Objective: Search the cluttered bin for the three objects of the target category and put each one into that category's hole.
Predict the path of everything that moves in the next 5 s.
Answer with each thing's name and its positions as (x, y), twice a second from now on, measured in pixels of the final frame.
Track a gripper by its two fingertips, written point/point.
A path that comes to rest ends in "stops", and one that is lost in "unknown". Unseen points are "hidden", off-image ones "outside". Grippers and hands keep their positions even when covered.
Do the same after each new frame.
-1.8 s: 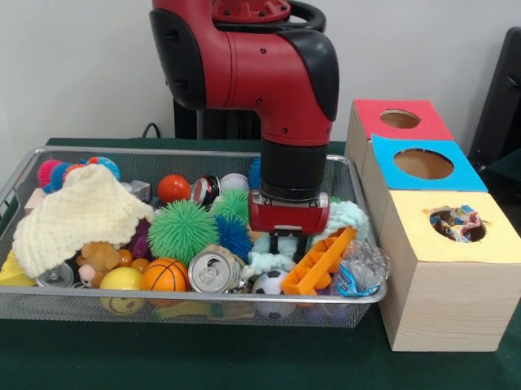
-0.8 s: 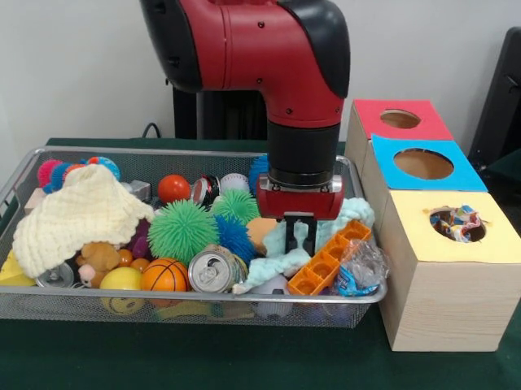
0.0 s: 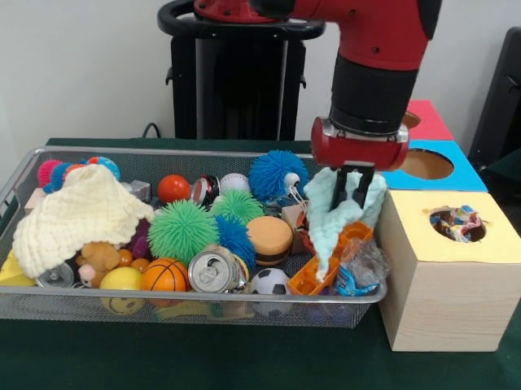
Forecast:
mint green cloth: (344, 208) (343, 196) (324, 183) (310, 182) (298, 181) (270, 188) (234, 198) (226, 187) (227, 187) (239, 193) (260, 204)
orange striped tiger toy: (317, 230) (316, 218) (313, 213) (304, 210) (290, 205) (261, 210) (216, 213) (207, 198) (209, 200) (224, 208) (246, 217)
gripper: (345, 212)/(341, 212) (333, 187)/(329, 187) (315, 177)/(311, 176) (303, 175)/(299, 174) (294, 165)/(291, 164) (258, 175)/(255, 174) (210, 183)/(207, 182) (209, 166)/(206, 165) (208, 161)/(205, 160) (230, 180)/(227, 179) (249, 183)/(246, 182)

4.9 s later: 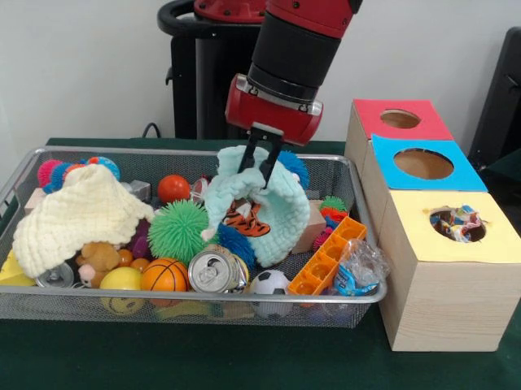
orange striped tiger toy: (246, 218) (248, 214) (244, 211) (241, 209) stops
gripper: (248, 184)/(245, 183) (250, 183)/(247, 182) (252, 185)/(249, 184) (259, 190)/(232, 182) (258, 187)/(231, 178) (260, 183)/(230, 173) (256, 173)/(223, 161) (247, 174)/(210, 159) (287, 174)/(245, 157) (236, 205)/(198, 187) (177, 237)/(145, 217)

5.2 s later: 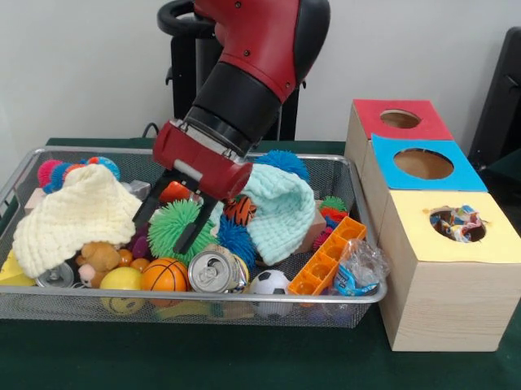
gripper: (168, 244)/(137, 224) (146, 252)/(116, 230) (129, 239)/(101, 214) (123, 226)/(95, 199) (109, 206)/(83, 174) (93, 164)/(72, 129) (81, 150)/(64, 115) (80, 147)/(67, 114) (65, 151)/(53, 119) (60, 183)/(47, 155) (75, 220)/(60, 194)

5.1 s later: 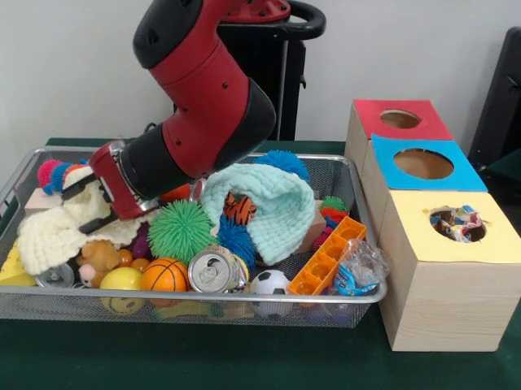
pale yellow cloth: (81, 221) (81, 219) (81, 219) (83, 219) (91, 216) (135, 178) (154, 107) (163, 49) (169, 30) (168, 25) (165, 21)
gripper: (78, 223)/(63, 197) (87, 231)/(72, 206) (84, 225)/(77, 214) (83, 221)/(83, 221) (102, 201)/(102, 201) (111, 120)/(111, 120) (111, 14)/(111, 14) outside outside outside outside

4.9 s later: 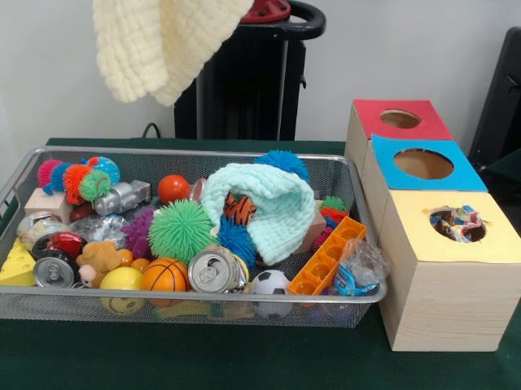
pale yellow cloth: (165, 21) (165, 21) (165, 22) (165, 22) (165, 22) (156, 31) (152, 76) (157, 127) (161, 148) (155, 168) (150, 197)
gripper: outside outside outside outside outside outside (113, 31)/(113, 31) (123, 85)/(123, 85) (127, 102)/(127, 102) (128, 128)/(114, 104) (130, 137)/(114, 110)

